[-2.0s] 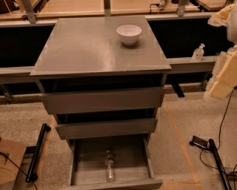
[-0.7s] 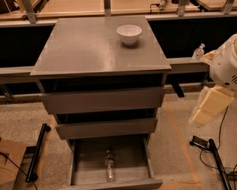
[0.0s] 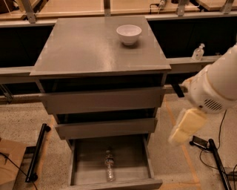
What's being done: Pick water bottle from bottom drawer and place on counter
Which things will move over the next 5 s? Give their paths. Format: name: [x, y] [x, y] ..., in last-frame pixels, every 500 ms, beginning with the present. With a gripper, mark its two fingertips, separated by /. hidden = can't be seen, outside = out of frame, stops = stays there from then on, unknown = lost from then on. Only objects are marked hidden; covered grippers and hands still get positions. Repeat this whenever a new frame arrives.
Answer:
robot gripper with yellow fingers: [173, 142]/[182, 85] [136, 163]/[153, 117] [122, 171]/[142, 132] [117, 173]/[137, 139] [112, 173]/[131, 143] [107, 172]/[125, 146] [108, 169]/[125, 149] [109, 163]/[125, 148] [106, 156]/[122, 148] [104, 154]/[120, 148] [105, 154]/[121, 149]

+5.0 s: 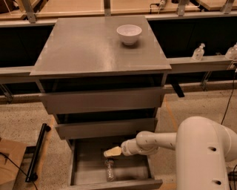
clear plastic water bottle: [110, 166] [110, 166] [110, 166] [110, 166] [110, 166] [109, 166] [109, 166] [110, 165] [112, 161] [116, 162] [122, 166]
robot gripper with yellow fingers: [105, 154]/[121, 149] [104, 156]/[119, 152] [101, 160]/[118, 157] [99, 163]/[117, 161] [97, 166]/[117, 165] [101, 166]/[114, 165] [103, 167]/[113, 166] [105, 165]/[114, 163] [107, 160]/[115, 158] [110, 161]/[118, 158] [116, 165]/[124, 162]

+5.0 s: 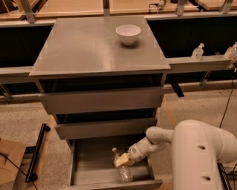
clear plastic water bottle: [122, 166] [129, 166] [130, 163] [133, 158] [135, 153] [136, 149] [136, 141] [138, 127] [137, 110] [137, 111] [140, 102]
robot gripper with yellow fingers: [116, 165]/[124, 162] [122, 165]/[130, 161] [123, 163]/[131, 159] [126, 158]/[134, 153] [128, 153]/[136, 148] [129, 150]/[137, 145] [130, 142]/[139, 138] [131, 128]/[140, 123] [129, 113]/[139, 107] [130, 113]/[139, 108] [133, 105]/[142, 99]

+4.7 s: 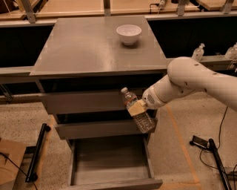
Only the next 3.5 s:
clear plastic water bottle: [138, 111] [142, 98] [143, 74] [143, 71] [144, 59] [135, 46] [123, 43] [112, 47]
robot gripper with yellow fingers: [130, 113]/[140, 108] [134, 101]/[143, 95] [135, 79]/[145, 71] [135, 76]/[145, 68] [137, 66]/[146, 57] [129, 53]/[137, 44] [118, 50]/[125, 41] [108, 53]/[114, 43]

